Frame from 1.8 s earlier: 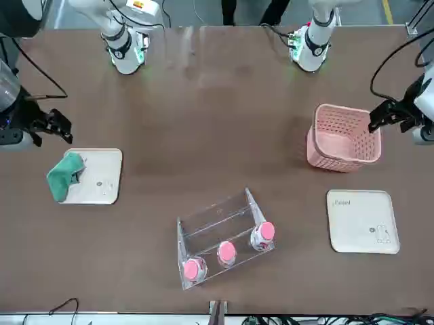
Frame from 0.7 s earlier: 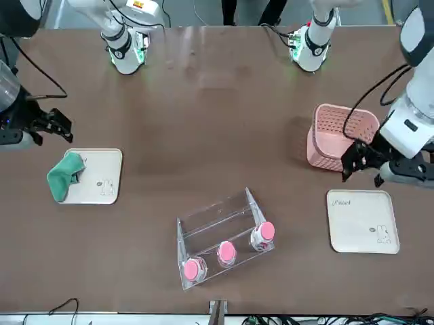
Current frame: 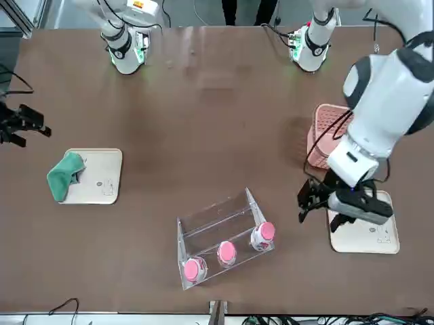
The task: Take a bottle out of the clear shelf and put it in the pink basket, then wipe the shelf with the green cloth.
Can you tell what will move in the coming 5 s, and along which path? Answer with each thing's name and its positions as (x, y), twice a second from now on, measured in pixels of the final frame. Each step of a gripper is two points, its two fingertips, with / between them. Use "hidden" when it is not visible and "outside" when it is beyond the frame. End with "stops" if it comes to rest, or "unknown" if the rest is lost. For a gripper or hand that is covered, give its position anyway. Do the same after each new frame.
left gripper: (50, 134)/(24, 145) (39, 143)/(22, 159) (40, 160)/(28, 175) (43, 166)/(33, 179) (46, 172)/(39, 183) (49, 174)/(43, 184) (51, 175)/(46, 183) (53, 175)/(49, 182) (55, 175)/(52, 180) (57, 176)/(56, 179) (60, 177)/(59, 179)
right gripper: (300, 221)/(332, 231) (273, 226)/(302, 238) (251, 232)/(276, 245) (252, 232)/(279, 246) (253, 232)/(282, 247) (252, 233)/(283, 247) (252, 234)/(280, 247) (255, 236)/(276, 246) (257, 236)/(274, 244) (261, 231)/(276, 237) (264, 227)/(279, 233)

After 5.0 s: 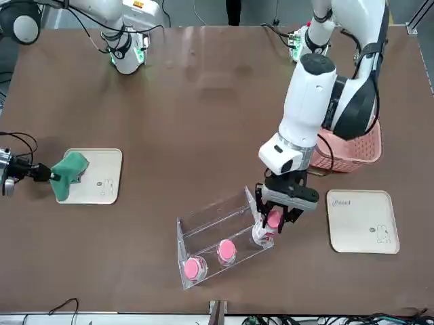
white bottle with pink cap: (266, 229) (299, 210) (336, 183) (369, 148) (365, 133) (355, 135) (352, 135) (349, 136) (345, 137) (344, 141) (343, 142)
green cloth: (67, 174) (71, 176) (76, 176) (85, 176) (90, 183) (92, 190) (119, 191) (145, 192) (181, 189) (202, 193) (212, 202)
left gripper: (60, 177)/(59, 179) (66, 177)/(65, 179) (73, 175)/(72, 178) (82, 172)/(81, 176) (89, 177)/(88, 180) (93, 184)/(91, 187) (119, 185)/(117, 188) (144, 186)/(142, 188) (181, 181)/(179, 183) (204, 184)/(202, 186) (215, 194)/(213, 195)
right gripper: (264, 227)/(279, 233) (306, 213)/(321, 214) (347, 191)/(361, 188) (381, 157)/(391, 151) (375, 138)/(387, 133) (362, 139)/(374, 134) (359, 138)/(370, 134) (355, 137)/(367, 133) (353, 139)/(364, 135) (351, 143)/(362, 139) (351, 144)/(361, 140)

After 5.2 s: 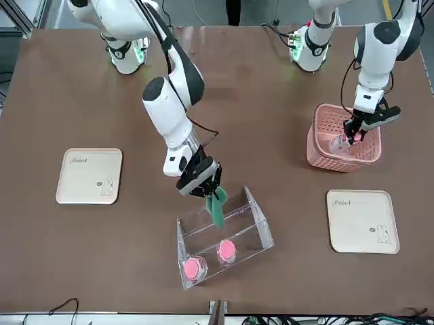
green cloth: (216, 206) (214, 218) (215, 220) (216, 221) (216, 222) (214, 228) (212, 230) (212, 231) (214, 230) (217, 228) (220, 227)
left gripper: (219, 198)/(217, 199) (218, 210)/(216, 211) (221, 212)/(219, 213) (223, 212)/(221, 214) (223, 215)/(221, 216) (218, 221)/(216, 222) (216, 223)/(214, 225) (216, 227)/(214, 229) (222, 228)/(220, 230) (229, 227)/(227, 228) (233, 226)/(231, 227)
right gripper: (351, 144)/(361, 140) (350, 144)/(361, 140) (350, 144)/(361, 140) (350, 144)/(361, 140) (350, 145)/(362, 140) (349, 146)/(364, 140) (358, 148)/(380, 139) (360, 162)/(387, 152) (366, 156)/(396, 148) (373, 140)/(404, 139) (378, 137)/(410, 141)

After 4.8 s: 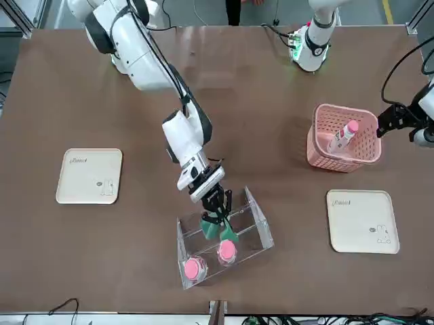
green cloth: (218, 227) (223, 226) (223, 227) (220, 229) (223, 228) (229, 226) (233, 224) (227, 226) (221, 228) (220, 228) (226, 224)
left gripper: (232, 227)/(230, 228) (235, 224)/(233, 226) (229, 230)/(227, 231) (220, 237)/(218, 238) (225, 233)/(223, 235) (235, 225)/(233, 226) (242, 219)/(240, 220) (233, 224)/(231, 226) (224, 230)/(222, 231) (222, 230)/(220, 231) (231, 222)/(228, 223)
right gripper: (378, 137)/(411, 141) (377, 137)/(409, 142) (377, 138)/(409, 143) (378, 140)/(411, 144) (384, 145)/(417, 149) (391, 148)/(425, 150) (397, 150)/(431, 151) stops

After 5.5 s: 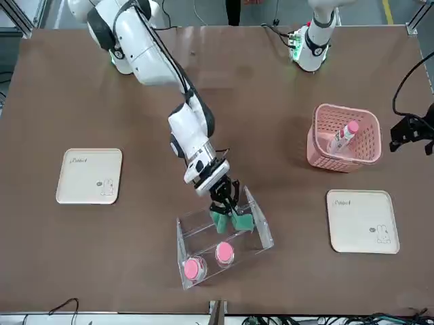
green cloth: (231, 221) (228, 212) (225, 204) (222, 195) (217, 204) (212, 213) (211, 219) (213, 219) (214, 216) (220, 211) (230, 204)
left gripper: (239, 214)/(237, 215) (234, 207)/(232, 208) (229, 199)/(227, 200) (224, 192)/(222, 193) (220, 202)/(218, 203) (217, 212)/(215, 214) (216, 219)/(214, 221) (218, 220)/(216, 221) (223, 217)/(221, 219) (231, 212)/(229, 213) (241, 204)/(239, 206)

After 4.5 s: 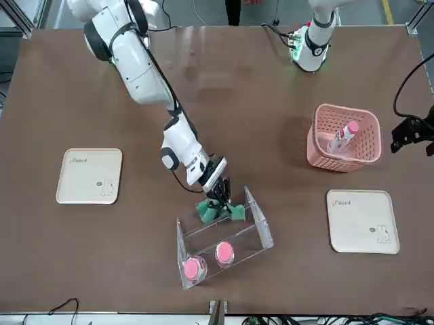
green cloth: (220, 211) (230, 204) (229, 215) (221, 216) (213, 217) (211, 216) (219, 211) (228, 205) (232, 201) (225, 219) (201, 233)
left gripper: (231, 212)/(229, 213) (241, 204)/(239, 206) (226, 217)/(224, 219) (223, 217)/(221, 219) (220, 217)/(218, 219) (221, 215)/(219, 216) (230, 209)/(228, 210) (239, 202)/(237, 204) (243, 199)/(241, 200) (225, 215)/(223, 217) (199, 228)/(197, 229)

